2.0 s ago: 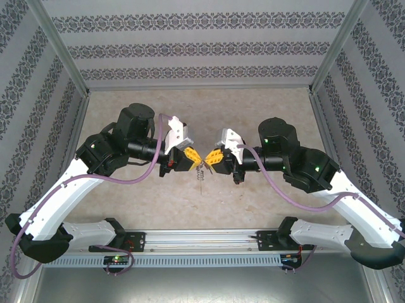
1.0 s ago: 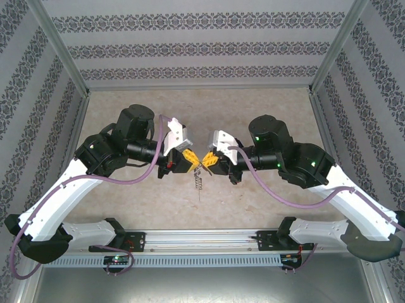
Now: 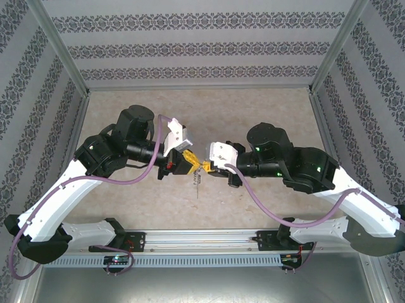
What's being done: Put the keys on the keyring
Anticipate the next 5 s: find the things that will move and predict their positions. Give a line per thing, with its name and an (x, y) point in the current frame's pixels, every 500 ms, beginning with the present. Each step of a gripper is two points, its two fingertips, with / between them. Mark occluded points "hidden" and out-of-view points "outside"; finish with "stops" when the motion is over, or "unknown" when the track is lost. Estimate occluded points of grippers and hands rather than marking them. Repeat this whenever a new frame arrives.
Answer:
metal keyring holder with rings: (197, 181) (200, 185) (202, 182) (201, 181) (200, 179) (203, 172) (203, 170) (203, 169) (203, 168) (204, 168) (207, 167)
red-headed key: (204, 168) (203, 172) (205, 170) (206, 169) (206, 170) (209, 163) (210, 160) stops
robot's left gripper: (200, 165)/(200, 165) (202, 163)/(202, 163) (202, 162)/(202, 162) (202, 162)/(202, 162) (203, 160)/(203, 160) (205, 154)/(205, 154) (208, 149)/(208, 149) (207, 147)/(207, 147) (207, 147)/(207, 147) (207, 147)/(207, 147) (202, 137)/(204, 145)
robot's right gripper: (203, 167)/(203, 166) (204, 172)/(204, 171) (206, 169)/(206, 168) (208, 169)/(208, 168) (208, 175)/(209, 167) (217, 158)/(219, 153) (208, 153)/(210, 147) (209, 155)/(211, 149) (210, 150)/(211, 146) (208, 150)/(209, 149) (212, 147)/(212, 146)

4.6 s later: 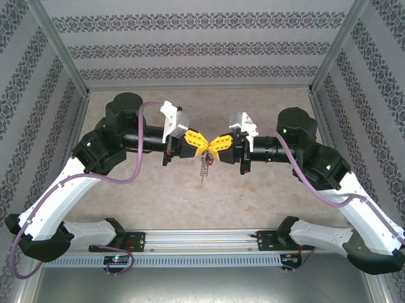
metal keyring holder with rings: (204, 168) (208, 166) (212, 165) (213, 163) (212, 163) (211, 163) (213, 162) (208, 163) (211, 163) (211, 162) (210, 160)
red-headed key: (209, 160) (213, 159) (216, 157) (218, 157) (218, 157) (218, 156) (219, 155) (216, 152) (216, 152) (213, 161) (213, 157)
robot's left gripper: (207, 145)/(207, 145) (202, 137)/(204, 145) (207, 140)/(207, 149) (209, 143)/(210, 150) (212, 146)/(212, 148) (213, 148)/(213, 148) (212, 146)/(212, 146) stops
robot's right gripper: (209, 149)/(209, 148) (213, 147)/(213, 146) (215, 148)/(215, 147) (215, 148)/(216, 147) (215, 149)/(215, 148) (218, 153)/(219, 147) (221, 147)/(222, 142) (217, 149)/(218, 147) (215, 149)/(216, 148) (216, 155)/(219, 145) (219, 146)/(222, 137)

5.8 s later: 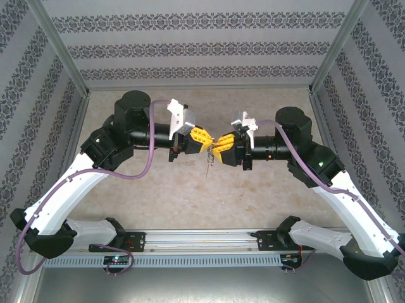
robot's left gripper: (212, 141)/(212, 141) (211, 139)/(211, 139) (212, 139)/(212, 139) (212, 138)/(212, 138) (211, 138)/(211, 138) (206, 130)/(207, 142) (208, 134)/(209, 144) (209, 138)/(209, 142) (210, 142)/(210, 142) stops
robot's right gripper: (212, 152)/(213, 147) (216, 155)/(218, 144) (216, 145)/(219, 136) (214, 141)/(215, 138) (214, 140)/(214, 139) (215, 138)/(215, 137) (212, 143)/(212, 142) (211, 143)/(211, 143) (213, 144)/(213, 142) (215, 145)/(216, 142) (216, 145)/(217, 143)

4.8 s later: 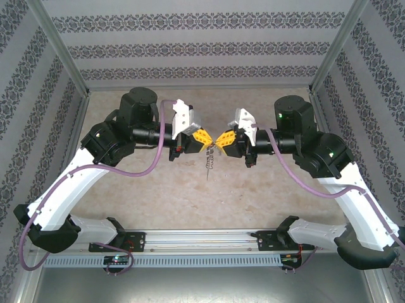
red-headed key: (219, 150) (219, 150) (219, 149) (218, 147) (216, 146) (215, 144) (215, 142) (215, 141) (215, 144) stops
robot's left gripper: (211, 142)/(211, 142) (213, 140)/(213, 140) (212, 139)/(212, 139) (212, 137)/(212, 137) (212, 136)/(212, 136) (212, 135)/(212, 135) (214, 134)/(214, 134) (213, 131)/(213, 131) (213, 132)/(213, 132) (213, 132)/(213, 132) (208, 129)/(209, 137)
robot's right gripper: (216, 145)/(217, 144) (217, 143)/(218, 141) (217, 143)/(218, 141) (218, 143)/(219, 142) (213, 142)/(213, 141) (214, 145)/(216, 139) (221, 143)/(223, 133) (218, 139)/(219, 132) (216, 138)/(216, 137) (213, 139)/(214, 137) (213, 138)/(213, 137)

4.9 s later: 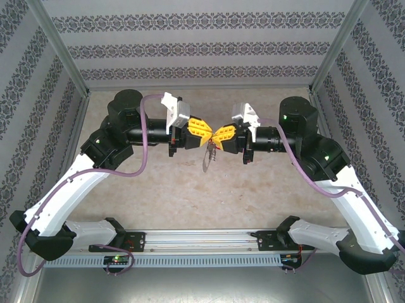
metal keyring holder with rings: (209, 156) (206, 157) (205, 163) (207, 168) (206, 167) (206, 166) (205, 163) (197, 157) (202, 148) (204, 151) (206, 154)
red-headed key: (214, 146) (212, 148) (211, 151) hidden hidden hidden (211, 154) (209, 147) (210, 144) (211, 141) (211, 138)
robot's left gripper: (211, 132)/(211, 134) (202, 134)/(203, 143) (205, 142)/(206, 151) (208, 143)/(208, 150) (208, 144)/(208, 150) (209, 147)/(209, 147) (209, 145)/(209, 145) (212, 137)/(212, 137) (213, 134)/(213, 134) (210, 132)/(210, 132) (210, 130)/(210, 130)
robot's right gripper: (213, 138)/(214, 138) (211, 146)/(211, 145) (210, 147)/(210, 146) (209, 150)/(210, 149) (210, 149)/(210, 148) (211, 149)/(211, 148) (213, 153)/(214, 145) (214, 148)/(214, 147) (213, 145)/(213, 144) (209, 143)/(210, 139) (214, 139)/(216, 133)

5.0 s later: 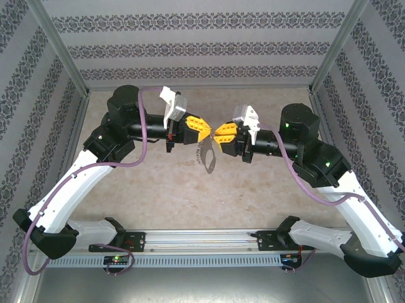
red-headed key: (211, 138) (211, 139) (211, 140) (211, 138) hidden hidden hidden (213, 153) (212, 152) stops
robot's left gripper: (210, 130)/(210, 130) (209, 129)/(209, 129) (209, 128)/(209, 128) (209, 128)/(209, 128) (204, 125)/(204, 132) (205, 132)/(205, 139) (205, 140)/(205, 143) (207, 144)/(207, 144) (208, 144)/(208, 144) (208, 140)/(208, 140) (207, 134)/(207, 134)
robot's right gripper: (214, 139)/(216, 133) (213, 140)/(216, 130) (212, 137)/(215, 128) (211, 133)/(212, 130) (209, 132)/(210, 132) (207, 139)/(208, 138) (209, 144)/(210, 143) (211, 145)/(211, 144) (212, 148)/(214, 141) (210, 146)/(210, 144) (212, 150)/(214, 142)

